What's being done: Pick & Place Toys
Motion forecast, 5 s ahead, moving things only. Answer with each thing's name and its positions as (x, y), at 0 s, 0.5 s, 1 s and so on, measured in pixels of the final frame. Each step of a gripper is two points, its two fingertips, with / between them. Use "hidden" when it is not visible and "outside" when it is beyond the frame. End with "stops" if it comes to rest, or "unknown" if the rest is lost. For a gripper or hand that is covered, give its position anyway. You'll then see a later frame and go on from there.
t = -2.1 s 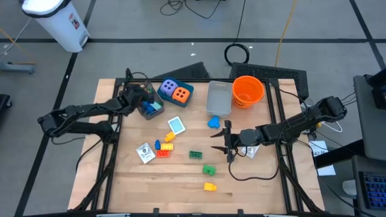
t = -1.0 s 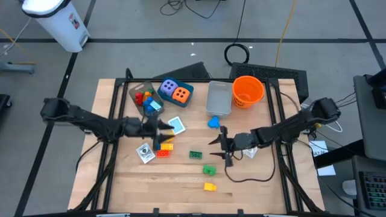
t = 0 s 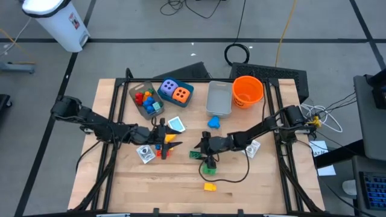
dark green brick: (195, 155) (195, 155) (195, 154) (194, 150) (192, 149) (191, 148) (190, 146) (191, 145) (191, 144) (191, 144) (180, 135)
robot's left gripper: (182, 133)/(183, 143) (182, 134)/(182, 143) (182, 134)/(182, 143) (181, 134)/(182, 143) (181, 138)/(181, 147) (188, 142)/(188, 151) (193, 141)/(193, 150) (192, 140)/(192, 150) (191, 141)/(192, 149) (191, 142)/(192, 148) (183, 134)/(184, 140)
robot's right gripper: (196, 158)/(194, 148) (198, 158)/(197, 148) (198, 155)/(197, 147) (196, 152)/(195, 147) (194, 154)/(193, 149) (192, 149)/(192, 143) (192, 149)/(192, 143) (193, 148)/(193, 142) (194, 146)/(194, 140) (194, 147)/(194, 140) (200, 146)/(200, 136)

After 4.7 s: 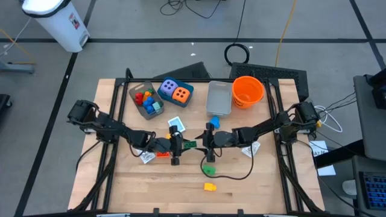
dark green brick: (190, 145) (173, 128) (154, 107) (149, 100) hidden hidden hidden (142, 107) stops
robot's left gripper: (190, 142)/(191, 148) (172, 125)/(174, 131) (149, 104)/(153, 108) (145, 101)/(149, 105) (141, 102)/(144, 106) (137, 101)/(141, 106) (137, 105)/(140, 110) (137, 105)/(142, 112) (138, 99)/(143, 107) (163, 91)/(167, 100) (179, 122)/(181, 131)
robot's right gripper: (195, 148)/(195, 139) (203, 146)/(203, 136) (206, 145)/(207, 135) (206, 144)/(207, 134) (206, 143)/(207, 133) (206, 143)/(207, 134) (206, 143)/(207, 134) (207, 143)/(207, 134) (207, 143)/(207, 134) (207, 145)/(208, 136) (207, 147)/(207, 138)

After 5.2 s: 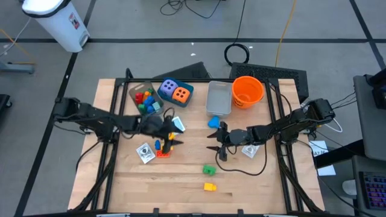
light blue toy block: (213, 122) (213, 122) (213, 122) (213, 122) (211, 127) (208, 134) stops
robot's left gripper: (184, 133)/(184, 142) (188, 146)/(187, 157) (194, 146)/(194, 157) (194, 146)/(194, 156) (194, 145)/(194, 156) (194, 145)/(194, 156) (193, 142)/(193, 152) (198, 137)/(199, 147) (202, 132)/(203, 141) (205, 136)/(205, 145) (207, 137)/(208, 144)
robot's right gripper: (206, 147)/(207, 138) (207, 147)/(208, 138) (211, 130)/(214, 122) (213, 124)/(216, 119) (211, 126)/(214, 121) (205, 141)/(206, 135) (206, 143)/(206, 137) (213, 140)/(213, 135) stops

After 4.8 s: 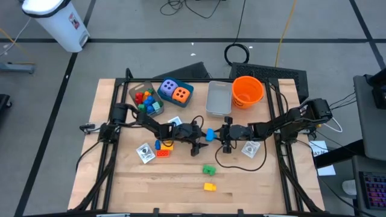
light blue toy block: (210, 135) (210, 135) (209, 131) (201, 125) (178, 110) (154, 95) (147, 88) hidden hidden hidden hidden
robot's left gripper: (207, 136)/(208, 145) (208, 138)/(208, 141) (208, 138)/(208, 138) (201, 132)/(201, 133) (178, 116)/(178, 117) (155, 102)/(155, 102) (152, 96)/(152, 96) (148, 92)/(148, 92) (150, 95)/(150, 95) (150, 93)/(152, 95) (151, 86)/(153, 88)

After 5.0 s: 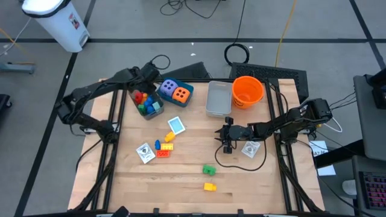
light green toy block: (209, 170) (209, 170) (209, 170) (209, 170) (208, 170) (205, 172) (201, 174) (197, 174) stops
robot's left gripper: (151, 86)/(153, 88) (169, 96)/(171, 98) (185, 126)/(186, 129) (185, 146)/(185, 150) (186, 145)/(186, 148) (186, 145)/(186, 148) (185, 145)/(185, 148) (187, 145)/(186, 148) (193, 161)/(192, 165) (192, 167)/(192, 171) (191, 167)/(191, 170)
robot's right gripper: (214, 138)/(215, 133) (214, 138)/(215, 133) (213, 138)/(214, 133) (214, 158)/(213, 153) (215, 168)/(213, 161) (211, 172)/(209, 161) (210, 175)/(208, 166) (209, 174)/(207, 164) stops

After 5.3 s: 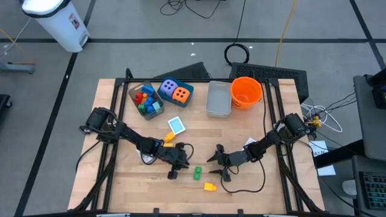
robot's left gripper: (189, 164)/(188, 167) (189, 160)/(189, 163) (190, 161)/(189, 164) (191, 163)/(190, 166) (192, 162)/(191, 165) (193, 162)/(192, 165) (194, 161)/(194, 164) (197, 160)/(195, 163) (197, 165)/(195, 168) (199, 169)/(196, 172) (204, 164)/(198, 174)
robot's right gripper: (209, 172)/(207, 162) (209, 172)/(207, 162) (208, 176)/(204, 166) (211, 181)/(206, 172) (211, 182)/(206, 176) (205, 179)/(201, 174) (200, 171)/(197, 165) (201, 169)/(199, 163) (209, 163)/(208, 158) (215, 160)/(214, 154) (216, 160)/(215, 154)

